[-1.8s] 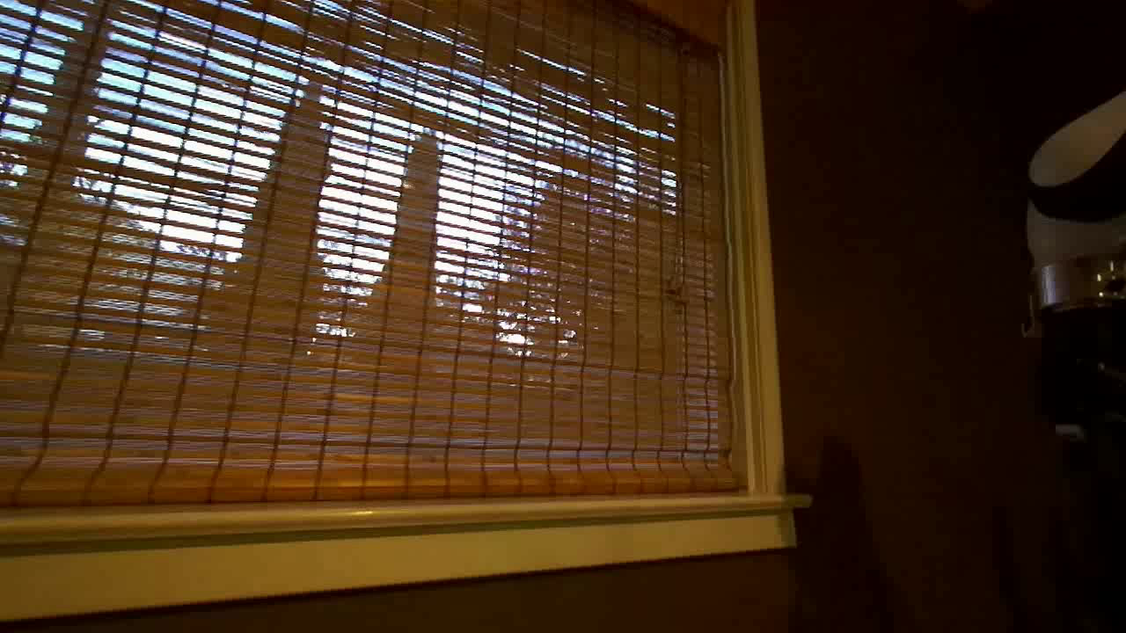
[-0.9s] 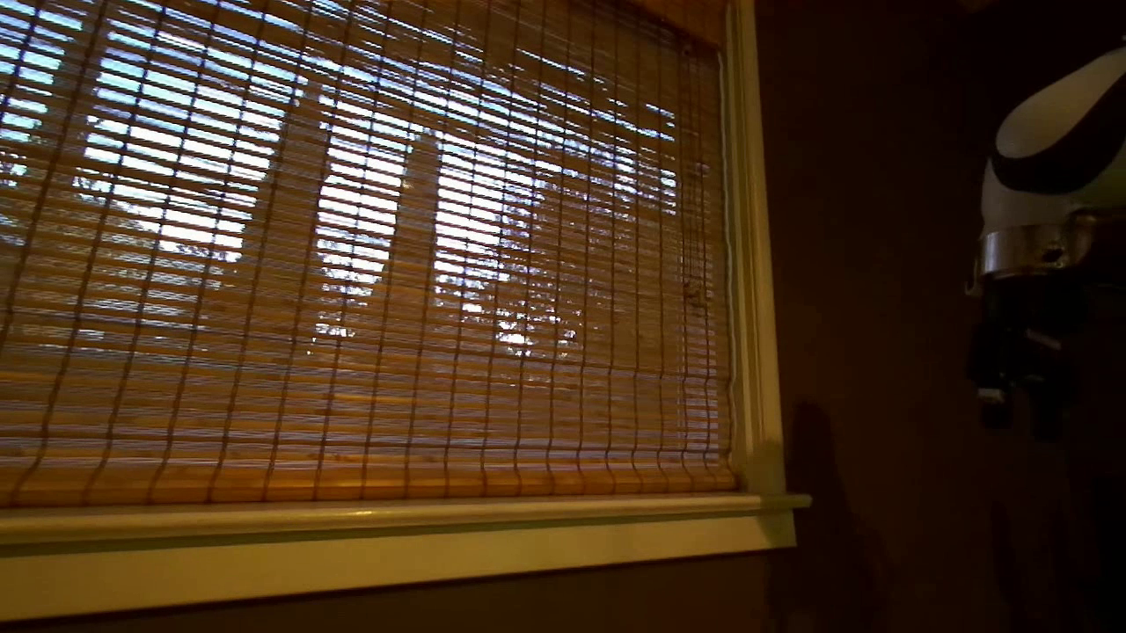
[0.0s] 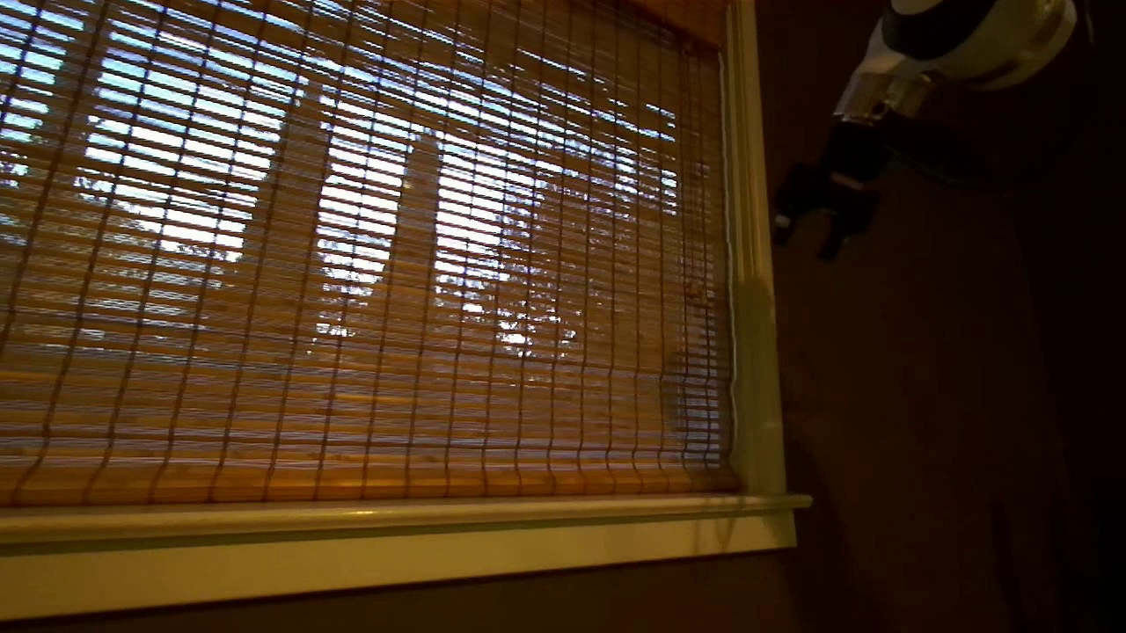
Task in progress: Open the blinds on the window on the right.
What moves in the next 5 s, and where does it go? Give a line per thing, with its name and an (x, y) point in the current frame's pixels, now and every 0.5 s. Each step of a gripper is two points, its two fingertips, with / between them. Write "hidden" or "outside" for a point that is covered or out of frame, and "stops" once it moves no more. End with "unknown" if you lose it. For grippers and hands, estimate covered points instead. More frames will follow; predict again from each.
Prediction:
black robot gripper: (779, 243)/(825, 258) (757, 228)/(803, 242) (746, 216)/(792, 230) (712, 212)/(755, 224) (685, 213)/(721, 222) (679, 224)/(698, 231) (685, 232)/(692, 235) (694, 256)/(702, 260) (710, 292)/(717, 295) (715, 285)/(722, 289) (717, 277)/(726, 280)

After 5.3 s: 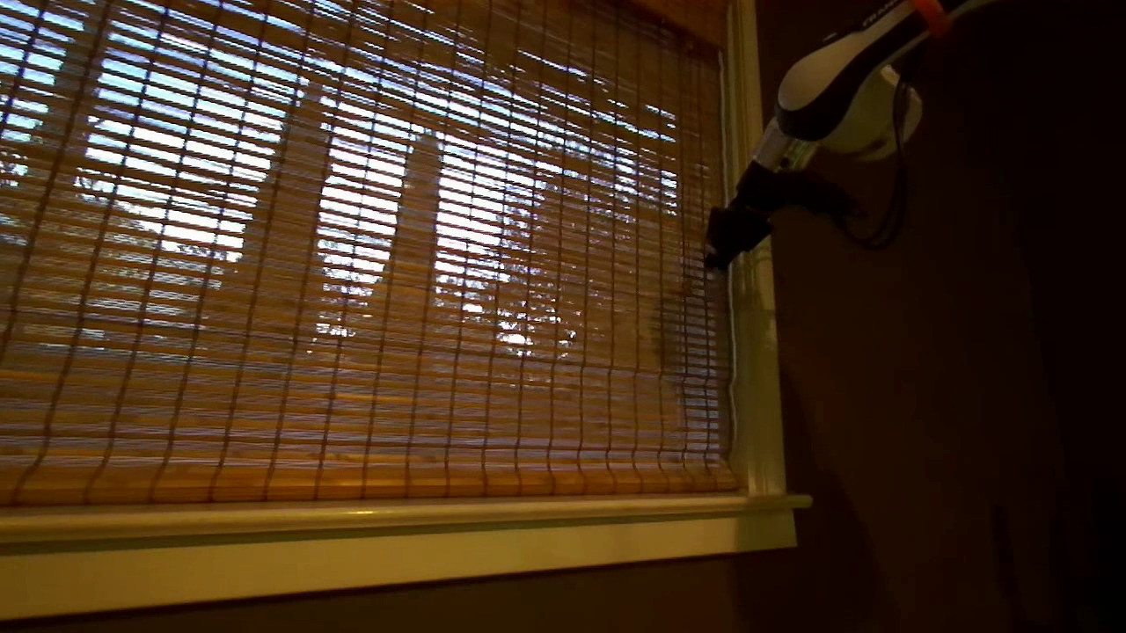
bamboo window blind: (366, 250) (366, 250) (366, 250) (366, 250) (366, 250) (367, 248) (368, 246) (368, 244) (368, 242) (369, 222) (371, 195)
pull cord with wooden tassels: (700, 181) (693, 181) (689, 181) (687, 181) (685, 181) (690, 182) (703, 183) (718, 183) (733, 183) (746, 194) (758, 209)
black robot gripper: (707, 265)/(721, 269) (690, 242)/(713, 247) (676, 224)/(701, 229) (673, 219)/(693, 224) (676, 224)/(686, 228) (686, 229)/(693, 232) (704, 243)/(712, 246) (727, 261)/(734, 265) (749, 280)/(756, 283) (771, 315)/(779, 319) (794, 355)/(803, 360)

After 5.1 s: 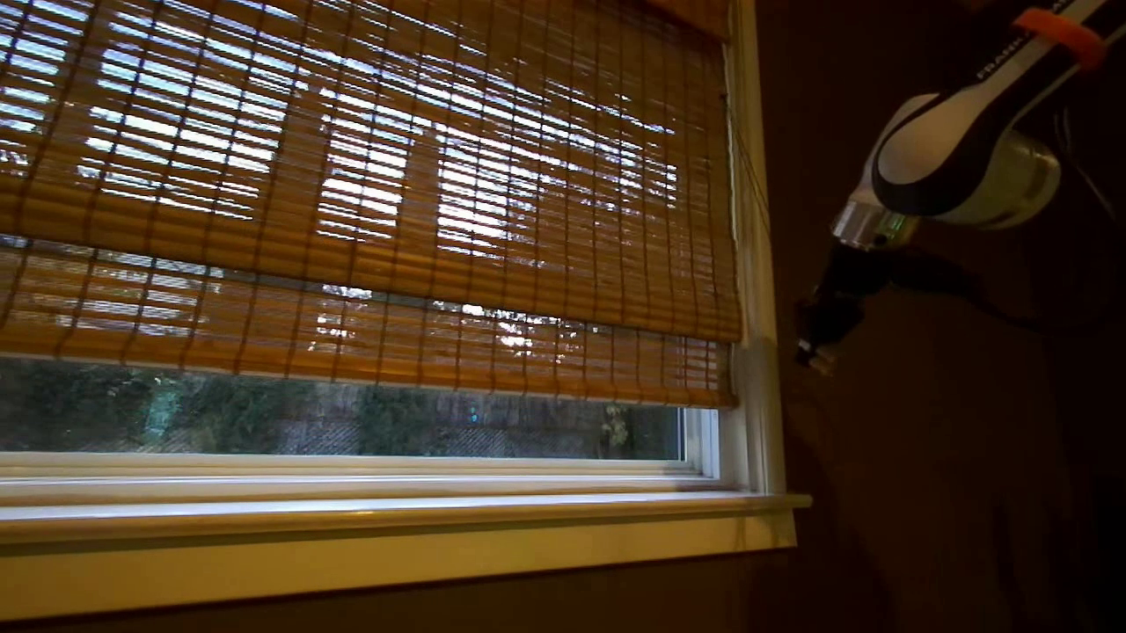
bamboo window blind: (371, 192) (373, 177) (374, 167) (374, 158) (375, 148) (377, 136) stops
pull cord with wooden tassels: (760, 211) (766, 223) (768, 234) (770, 246) (772, 260) (776, 275) (769, 286) (747, 287) (726, 289) (710, 290) (706, 290)
black robot gripper: (797, 360)/(806, 366) (812, 381)/(820, 386) (816, 403)/(825, 409) (819, 426)/(827, 431) (824, 451)/(833, 456) (833, 480)/(845, 484) (832, 488)/(846, 492) (815, 466)/(833, 469) (797, 443)/(820, 446) (796, 383)/(830, 387) (806, 322)/(851, 327)

